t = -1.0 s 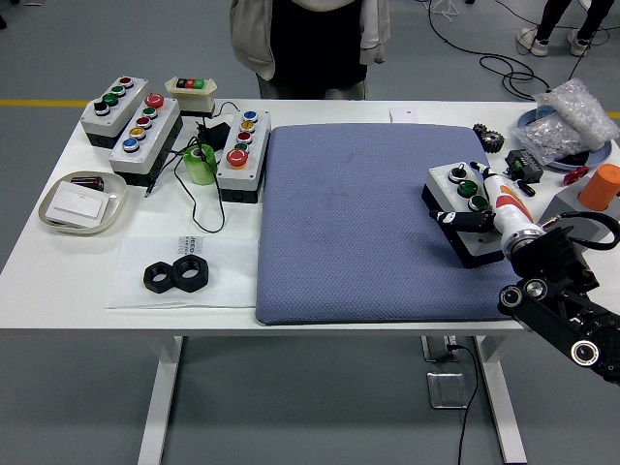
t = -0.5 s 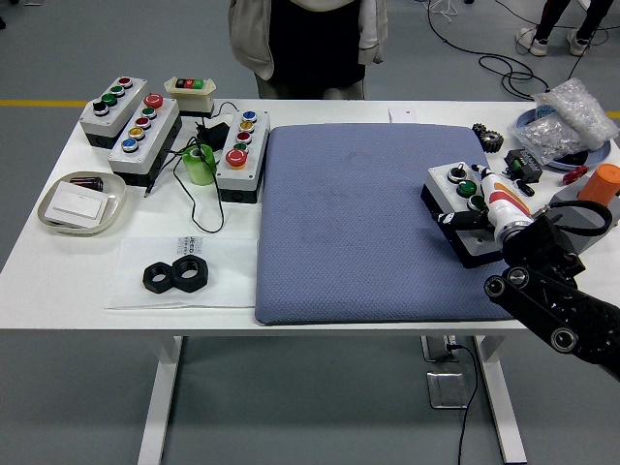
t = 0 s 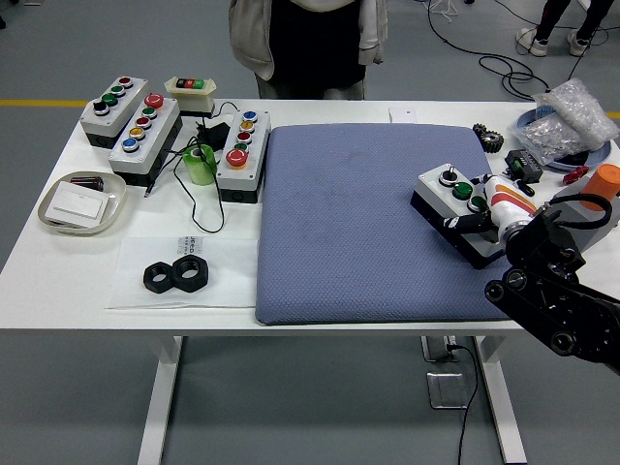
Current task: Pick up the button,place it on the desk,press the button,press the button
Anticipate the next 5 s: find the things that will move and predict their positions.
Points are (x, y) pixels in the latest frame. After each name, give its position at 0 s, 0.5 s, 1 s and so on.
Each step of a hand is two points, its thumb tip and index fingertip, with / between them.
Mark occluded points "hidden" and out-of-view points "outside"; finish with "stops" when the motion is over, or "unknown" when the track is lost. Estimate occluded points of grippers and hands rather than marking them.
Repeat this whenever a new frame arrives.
grey four-button control box: (462, 215) (459, 203) (399, 219) (390, 252) stops
five-fingered robot hand: (445, 224)/(472, 180) (444, 214)/(469, 168) (391, 241)/(388, 182) (387, 275)/(369, 219) (385, 271)/(363, 195) (387, 266)/(365, 187) (414, 216)/(407, 147) (416, 244)/(414, 210) (420, 259)/(419, 228) (425, 266)/(424, 236) (428, 256)/(428, 228)

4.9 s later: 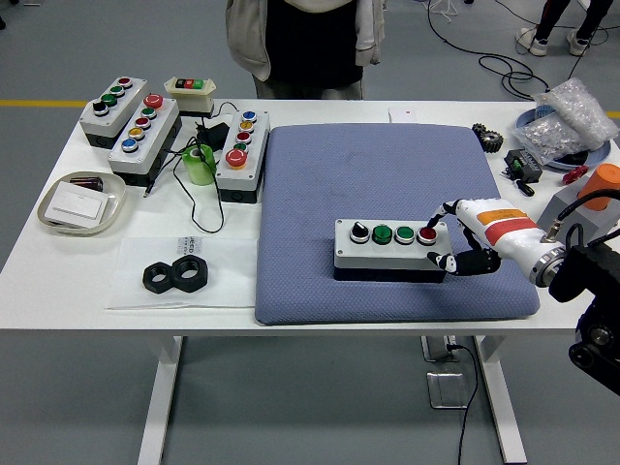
five-fingered robot hand: (428, 255)/(428, 227) (425, 263)/(425, 234) (421, 260)/(423, 230) (410, 255)/(412, 223) (399, 261)/(400, 230) (405, 252)/(408, 219) (421, 193)/(434, 147) (462, 123)/(489, 74) (522, 94)/(544, 77) (551, 82)/(573, 73) (560, 77)/(579, 68)

